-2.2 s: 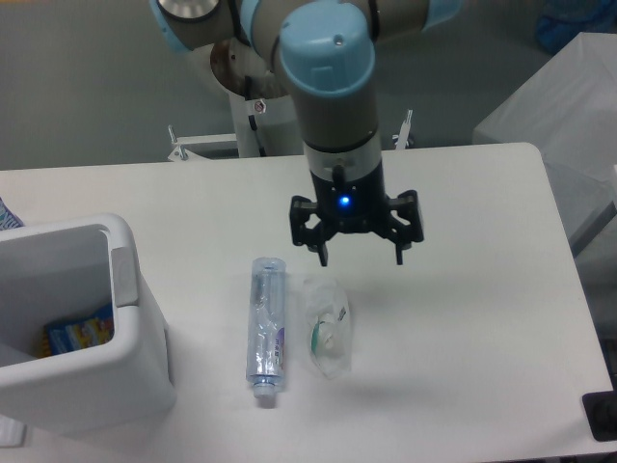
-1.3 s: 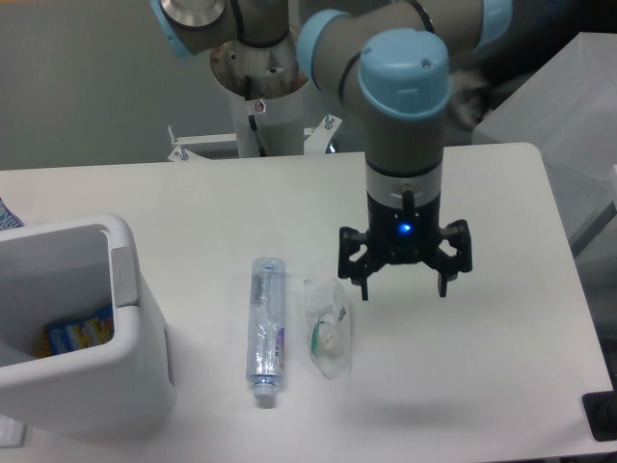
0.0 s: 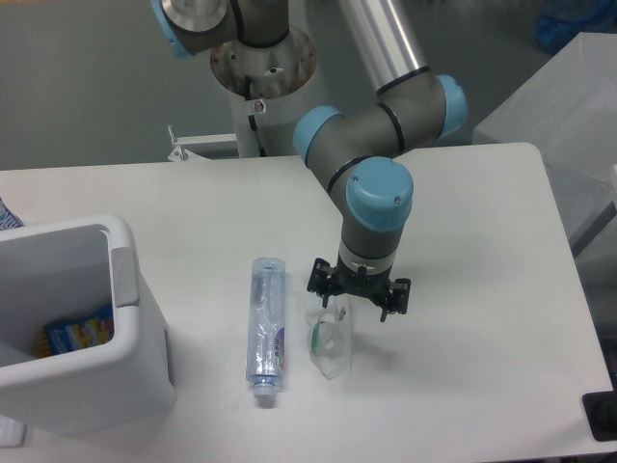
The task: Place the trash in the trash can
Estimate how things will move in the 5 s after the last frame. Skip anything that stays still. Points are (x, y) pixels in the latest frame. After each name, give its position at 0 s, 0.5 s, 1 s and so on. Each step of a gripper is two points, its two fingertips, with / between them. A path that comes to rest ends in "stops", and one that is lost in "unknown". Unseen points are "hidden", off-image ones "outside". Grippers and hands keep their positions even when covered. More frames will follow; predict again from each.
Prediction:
clear plastic wrapper: (329, 327) (329, 328) (336, 333) (348, 349) (363, 372) (328, 369) (215, 343) (67, 311) (38, 298) (72, 328) (76, 337)
gripper: (382, 316)/(329, 303) (369, 321)/(328, 310) (354, 320)/(343, 317) (355, 324)/(355, 324) (383, 342)/(383, 342) (361, 333)/(361, 333) (226, 277)/(226, 277) (50, 261)/(50, 261) (2, 265)/(2, 265) (28, 278)/outside (123, 293)/(49, 264)

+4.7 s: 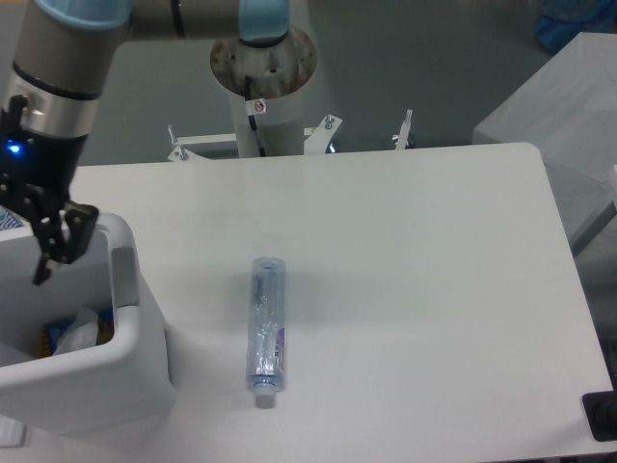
clear plastic bottle: (266, 328) (266, 328) (266, 328) (266, 328) (266, 328) (266, 328) (266, 328) (269, 328) (272, 328) (281, 332) (297, 359)
gripper: (30, 277)/outside (220, 308)/(143, 287) (318, 360)/(254, 356) (333, 384)/(276, 385) (312, 399)/(257, 398) (298, 400)/(246, 399) (294, 400)/(251, 400) (286, 398)/(255, 398) (282, 395)/(263, 396) (292, 394)/(276, 394) (333, 445)/(312, 447)

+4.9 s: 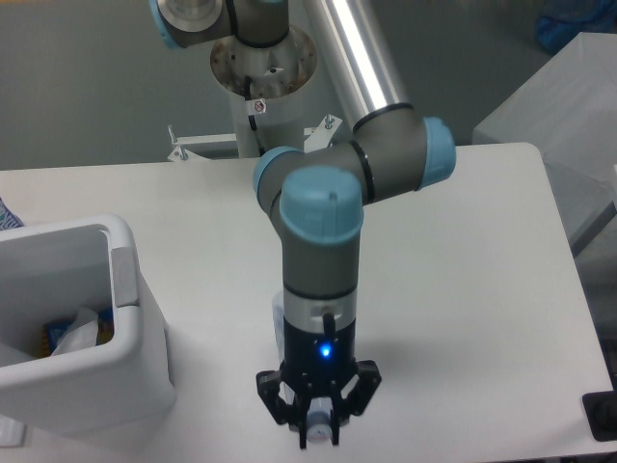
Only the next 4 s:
clear plastic wrapper: (76, 337) (76, 337) (76, 337) (76, 337) (76, 337) (77, 332) (74, 327) (62, 335) (58, 339)
clear plastic bottle: (305, 362) (234, 335) (164, 308) (97, 303) (40, 313) (39, 302) (45, 325) (74, 317) (88, 309)
gripper: (329, 438)/(308, 440) (318, 460)/(290, 461) (202, 392)/(169, 391) (53, 326)/(15, 322) outside outside outside (30, 357)/outside (270, 362)/(179, 358)

